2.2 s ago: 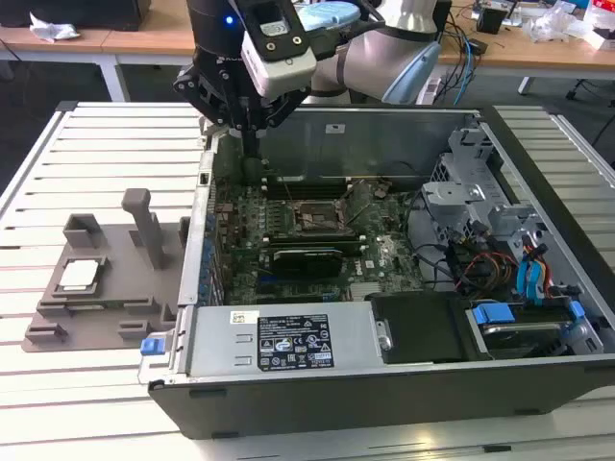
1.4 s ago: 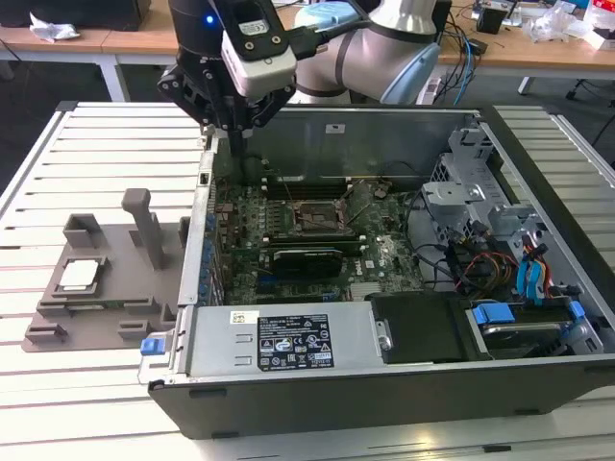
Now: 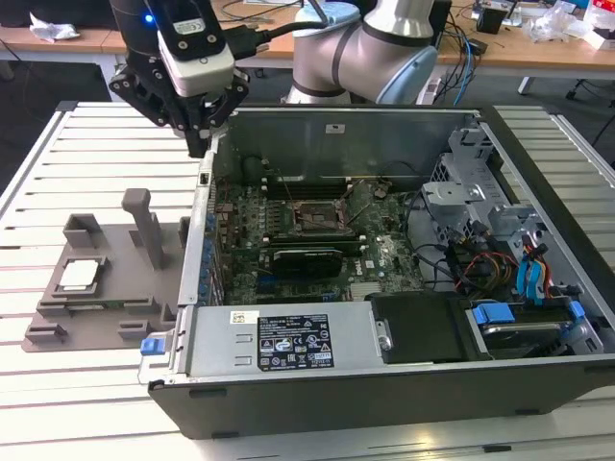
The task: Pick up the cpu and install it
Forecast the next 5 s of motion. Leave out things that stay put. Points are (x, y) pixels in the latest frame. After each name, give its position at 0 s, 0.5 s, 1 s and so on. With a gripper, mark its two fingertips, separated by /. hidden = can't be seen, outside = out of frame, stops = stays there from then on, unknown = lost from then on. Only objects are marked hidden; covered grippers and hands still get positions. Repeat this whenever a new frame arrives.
gripper: (203, 156)/(203, 156) (189, 156)/(188, 156) (177, 156)/(177, 156) (147, 157)/(147, 157) (120, 157)/(119, 157) (98, 158)/(97, 158) (62, 159)/(61, 159) (39, 166)/(38, 166) (29, 172)/(29, 172) stops

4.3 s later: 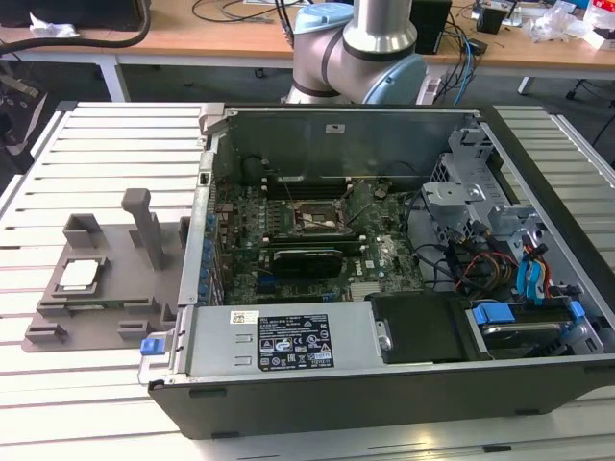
gripper: (28, 173)/(28, 173) (28, 173)/(28, 173) (28, 173)/(28, 173) (34, 173)/(21, 173) (47, 171)/(5, 171) (48, 174)/outside (48, 176)/outside (51, 181)/(2, 181) (55, 186)/(7, 187) (57, 190)/(10, 191) (59, 194)/(12, 194)

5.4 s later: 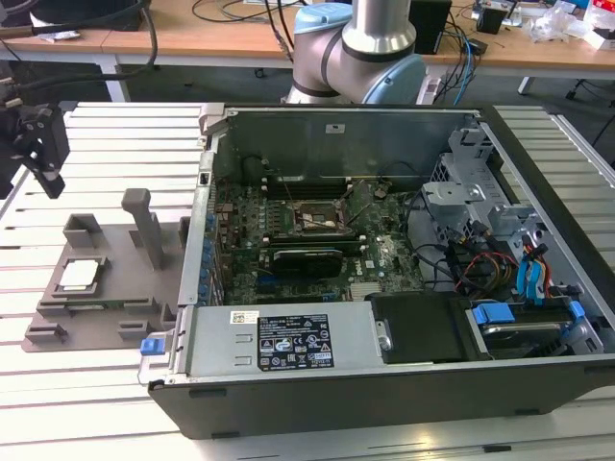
gripper: (61, 196)/(14, 197) (64, 202)/(18, 203) (68, 208)/(23, 209) (70, 212)/(26, 213) (74, 217)/(30, 218) (76, 221)/(33, 222) (78, 226)/(35, 227) (80, 229)/(37, 230) (82, 232)/(39, 233) (85, 237)/(43, 239) (88, 243)/(46, 245)

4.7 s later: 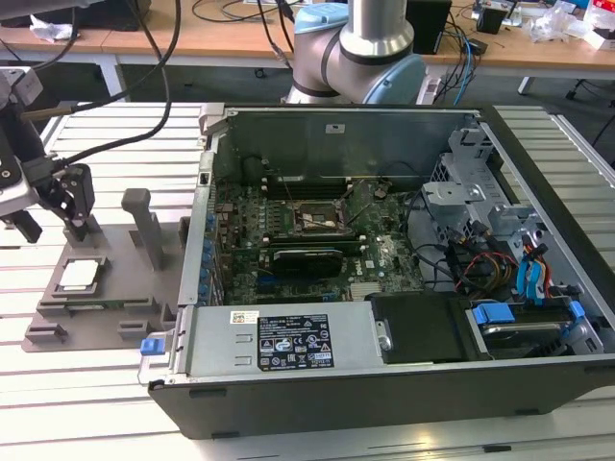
gripper: (85, 239)/(44, 241) (90, 246)/(49, 248) (92, 252)/(52, 254) (93, 258)/(54, 260) (93, 258)/(54, 260) (95, 263)/(56, 265) (97, 266)/(58, 268) (100, 271)/(62, 273) (102, 274)/(65, 276) stops

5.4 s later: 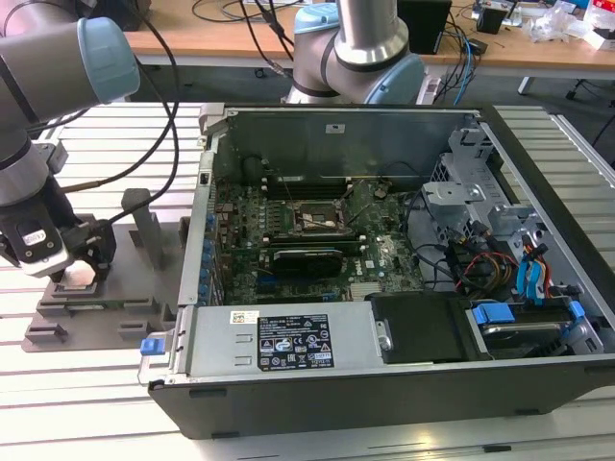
silver square CPU: (79, 274) (79, 274) (78, 273) (77, 273) (76, 272) (75, 271) (74, 270) (73, 268) (71, 266) (70, 264) (66, 260)
gripper: (107, 276)/(66, 279) (104, 277)/(70, 279) (104, 278)/(71, 280) (104, 278)/(71, 280) (99, 277)/(66, 279) (99, 277)/(66, 279) (98, 275)/(65, 277) (98, 273)/(64, 275) (97, 273)/(64, 275) (95, 270)/(63, 272) (93, 267)/(60, 269)

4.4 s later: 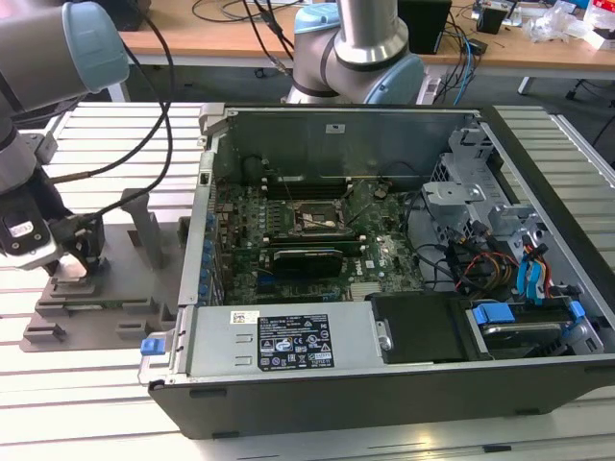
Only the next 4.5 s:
silver square CPU: (70, 265) (67, 261) (64, 257) (60, 252) (55, 247) (50, 241) (46, 236) (43, 231) (40, 227) (37, 224)
gripper: (96, 271)/(63, 273) (94, 268)/(61, 270) (90, 262)/(56, 264) (88, 258)/(53, 260) (83, 251)/(48, 253) (80, 246)/(44, 248) (76, 240)/(40, 242) (73, 236)/(36, 238) (70, 231)/(33, 233) (67, 227)/(29, 229)

